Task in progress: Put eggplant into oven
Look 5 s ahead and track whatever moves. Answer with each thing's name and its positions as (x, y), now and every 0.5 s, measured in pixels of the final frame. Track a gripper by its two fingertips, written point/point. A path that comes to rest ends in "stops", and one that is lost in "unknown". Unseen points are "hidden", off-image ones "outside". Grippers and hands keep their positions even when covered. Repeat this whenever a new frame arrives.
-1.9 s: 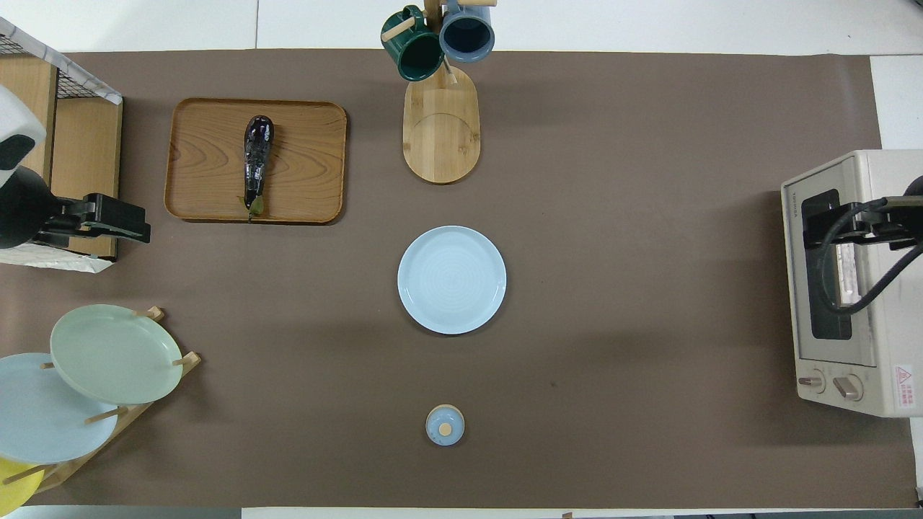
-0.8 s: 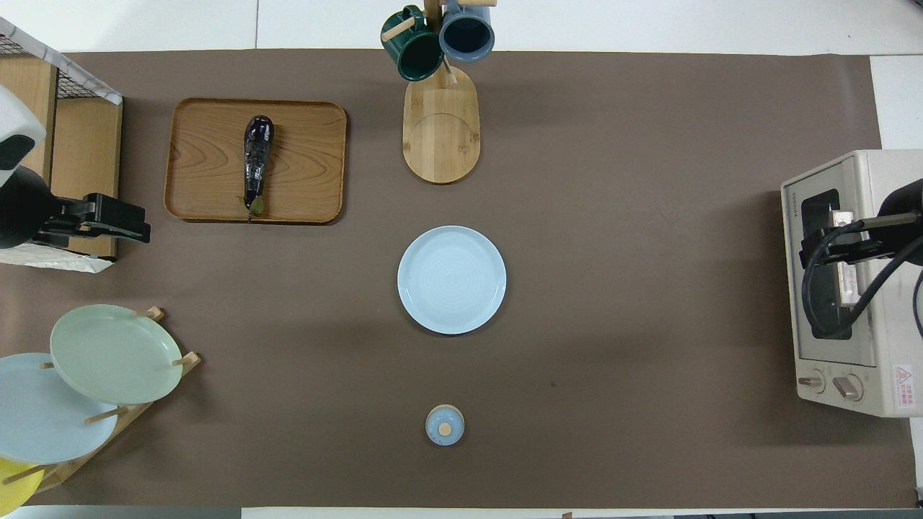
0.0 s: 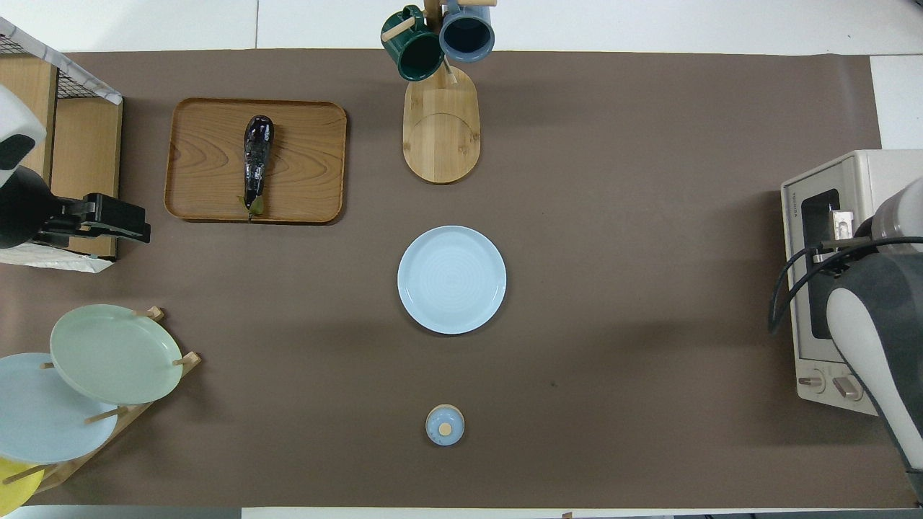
toaster oven door with glass window: (828, 264) (828, 264) (824, 264) (788, 264) (758, 268) (751, 270) stops
robot's left gripper: (139, 231)/(62, 236) (139, 231)/(62, 236) (144, 232)/(67, 236) (141, 231)/(64, 236) (141, 231)/(64, 236) (141, 227)/(64, 232) (198, 185)/(134, 188) (246, 168)/(194, 164) (272, 165)/(224, 161) (275, 166)/(230, 158) (272, 169)/(241, 162)
robot's right gripper: (838, 270)/(837, 270) (856, 267)/(855, 268) (845, 267)/(844, 267) (774, 267)/(773, 268) (710, 268)/(709, 268) (698, 271)/(697, 271) (690, 277)/(689, 277) (670, 275)/(669, 275) (693, 270)/(672, 271) (777, 258)/(707, 260) (782, 257)/(711, 258)

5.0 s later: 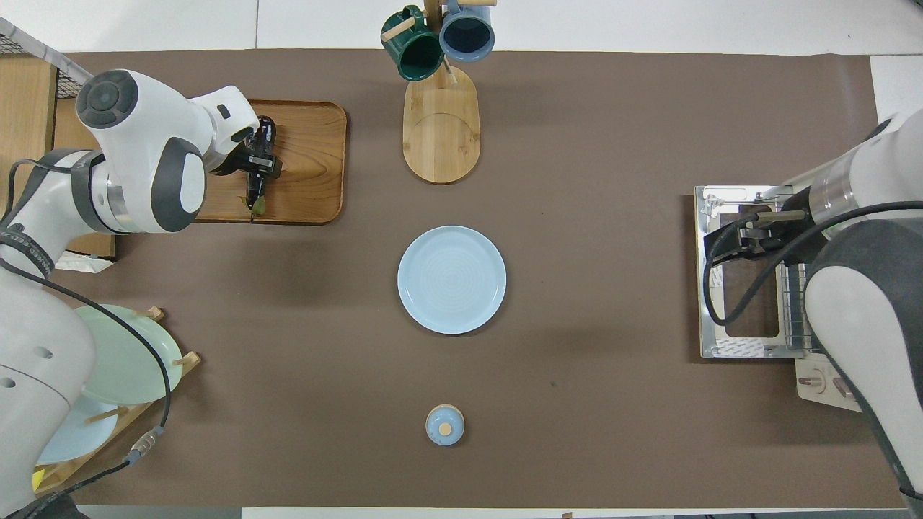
dark purple eggplant: (260, 164) (261, 164) (252, 164) (349, 228) (438, 290) (447, 281) (447, 279) (447, 278) (447, 278) hidden (447, 278)
robot's left gripper: (271, 169)/(243, 163) (266, 167)/(248, 163) (261, 170)/(241, 169) (372, 238)/(351, 238) (446, 289)/(426, 288) (455, 287)/(436, 287) (464, 278)/(415, 279) (386, 227)/(327, 234) (216, 213)/(150, 217) (177, 255)/(104, 256) (177, 263)/(102, 263)
robot's right gripper: (780, 257)/(709, 258) (795, 249)/(721, 250) (802, 247)/(728, 248) (801, 247)/(726, 248) (801, 247)/(726, 248) (800, 247)/(725, 248) (799, 247)/(725, 249) (794, 244)/(720, 246) (653, 237)/(582, 246) (483, 245)/(422, 258) (419, 243)/(364, 252)

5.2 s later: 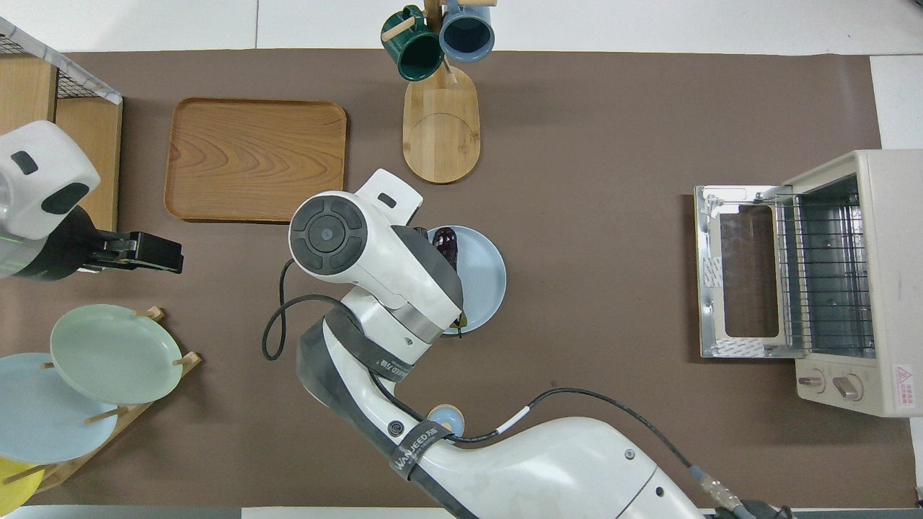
dark purple eggplant: (447, 278) (447, 278) (447, 278) (452, 277) (487, 268) (580, 271) (684, 271) hidden hidden hidden hidden
light blue plate: (451, 280) (451, 280) (451, 280) (455, 278) (484, 273) (576, 275) (698, 275) (795, 275) hidden hidden hidden
robot's left gripper: (172, 260)/(97, 259) (159, 244)/(81, 241) (167, 248)/(91, 245) (160, 247)/(84, 245) (159, 247)/(83, 245) stops
robot's right gripper: (407, 244)/(353, 254) (401, 266)/(366, 274) (405, 281)/(384, 285) (405, 286)/(401, 287) (431, 280)/(430, 280) (512, 280)/(511, 280) (630, 279)/(629, 279) (727, 280)/(726, 281) (765, 280)/(764, 280) (783, 281)/(779, 282) (787, 278)/(764, 285)

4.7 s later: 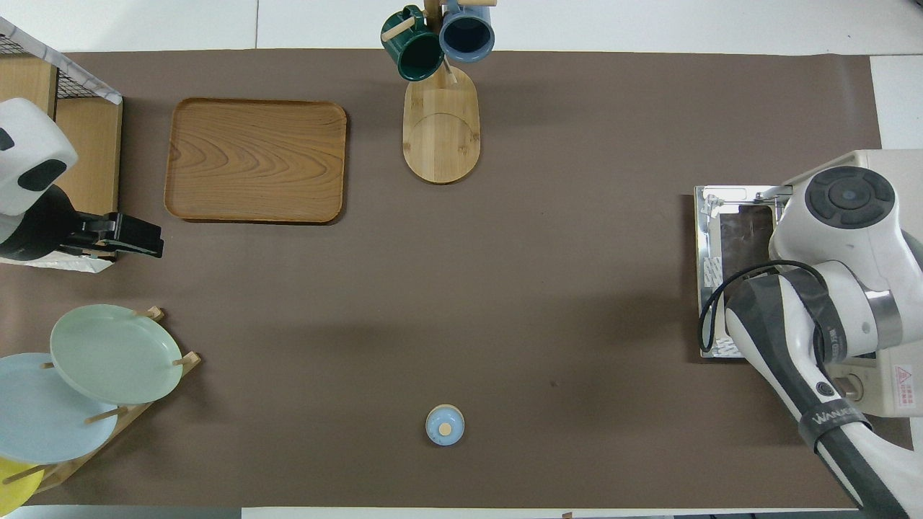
toaster oven door with glass window: (747, 271) (747, 271) (747, 271) (747, 271) (756, 269) (772, 267) (790, 264) (815, 264) (828, 264) stops
robot's right gripper: (789, 281)/(775, 285) (775, 273)/(750, 280) (699, 267)/(698, 267) (683, 276)/(682, 276) (688, 276)/(688, 276) (694, 274)/(693, 274) (782, 258)/(781, 258) (845, 265)/(844, 265) (852, 257)/(842, 261) (853, 237)/(801, 252) (870, 232)/(797, 253)

